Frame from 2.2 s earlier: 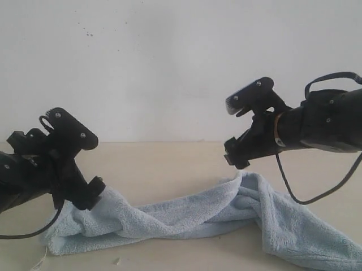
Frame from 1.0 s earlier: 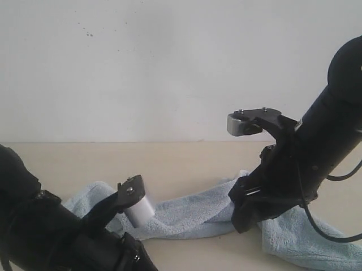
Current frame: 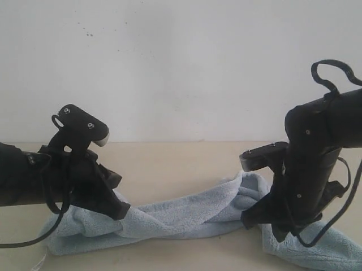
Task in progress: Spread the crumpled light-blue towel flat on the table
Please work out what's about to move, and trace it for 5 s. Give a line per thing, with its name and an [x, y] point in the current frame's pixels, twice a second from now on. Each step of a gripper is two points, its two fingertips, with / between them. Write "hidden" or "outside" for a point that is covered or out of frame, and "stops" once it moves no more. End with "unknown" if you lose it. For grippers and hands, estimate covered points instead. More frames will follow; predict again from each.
light-blue towel: [214, 223] [214, 223] [214, 224] [214, 224] [214, 223] [219, 219] [228, 212] [237, 205] [237, 206] stops
robot's left gripper: [118, 180]/[120, 181] [118, 180]/[120, 182] [118, 180]/[120, 182] [118, 180]/[120, 181] [118, 186]/[120, 188] [117, 187]/[119, 188] [116, 186]/[118, 187] [92, 157]/[113, 177] [67, 143]/[96, 159] [73, 136]/[98, 136] [92, 189]/[110, 193]
robot's right gripper: [274, 237]/[289, 231] [252, 234]/[282, 228] [266, 246]/[267, 246] [285, 255]/[300, 248] [248, 242]/[279, 238] [283, 227]/[284, 226] [344, 142]/[345, 141] outside [355, 141]/[356, 140] [353, 143]/[354, 143] [350, 145]/[351, 145]

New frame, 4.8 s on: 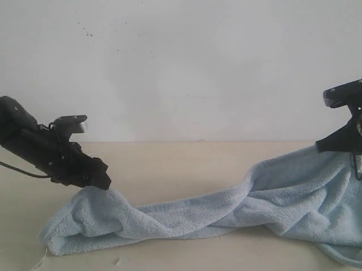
light-blue towel: [236, 207] [232, 196] [222, 172] [187, 148] [163, 154] [184, 198] [199, 227] [204, 229] [205, 227] [207, 224] [195, 231]
robot's left gripper: [88, 184]/[110, 186] [112, 168]/[113, 168] [85, 99]/[87, 99] [15, 7]/[18, 7] outside outside [7, 177]/[9, 176] [28, 181]/[34, 180] [24, 175]/[56, 171] [52, 147]/[68, 143] [133, 149]/[134, 149]
robot's right gripper: [352, 145]/[353, 145] [349, 145]/[350, 145] [361, 148]/outside outside outside outside [336, 155]/[337, 154] [324, 157]/[325, 157] [305, 144]/[342, 137] [311, 145]/[358, 139] [341, 178]/outside

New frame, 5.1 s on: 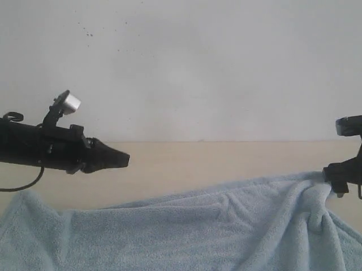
robot's left gripper: [128, 163]/[129, 163] [134, 185]/[135, 185] [147, 181]/[148, 182] [98, 185]/[100, 186] [97, 167]/[99, 167] [95, 162]/[97, 162] [98, 166]/[100, 166] [98, 166]/[100, 166] [98, 165]/[100, 165] [95, 156]/[98, 156] [137, 165]/[139, 164]
robot's right gripper: [339, 192]/outside [307, 191]/[356, 191] [345, 210]/[347, 210] outside outside outside outside outside outside outside [354, 191]/[354, 191]

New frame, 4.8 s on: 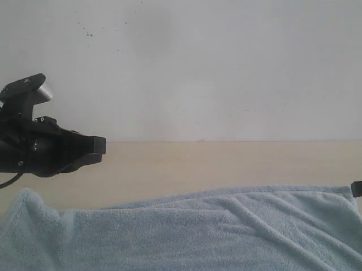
robot's left gripper: [100, 157]/[102, 156] [149, 174]/[151, 174] [151, 170]/[153, 170] [151, 171]/[153, 170] [152, 171]/[154, 171] [141, 160]/[143, 160] [53, 152]/[59, 153] outside outside/[9, 265] [7, 237]/[10, 237] [22, 230]/[34, 229]
robot's right gripper: outside [339, 182]/[339, 182] [345, 190]/[345, 190] [343, 194]/[343, 194] [335, 181]/[336, 181] [337, 153]/[337, 153] [309, 133]/[309, 133] [191, 191]/[191, 191] [185, 210]/[185, 210] [185, 206]/[185, 205] [185, 209]/[185, 209]

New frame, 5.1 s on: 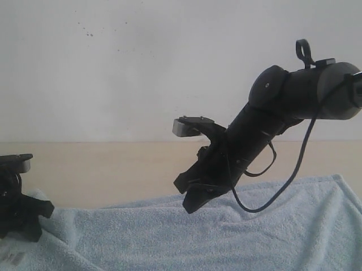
robot's left gripper: [18, 236]/[40, 236] [9, 190]/[45, 191] outside outside outside outside [30, 243]/[32, 241] [12, 268]/[19, 265] [33, 220]/[56, 215] outside outside/[29, 208]

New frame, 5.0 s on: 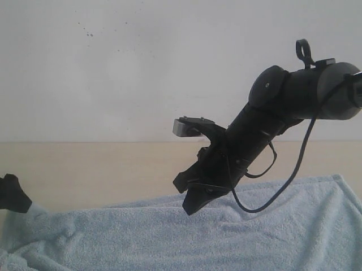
robot's left gripper: outside/[29, 208] [53, 204]/[55, 204] outside [38, 266]/[58, 261] [40, 234]/[50, 233] [37, 186]/[41, 186] [48, 177]/[78, 177] [5, 203]/[40, 200] outside outside [20, 253]/[23, 252]

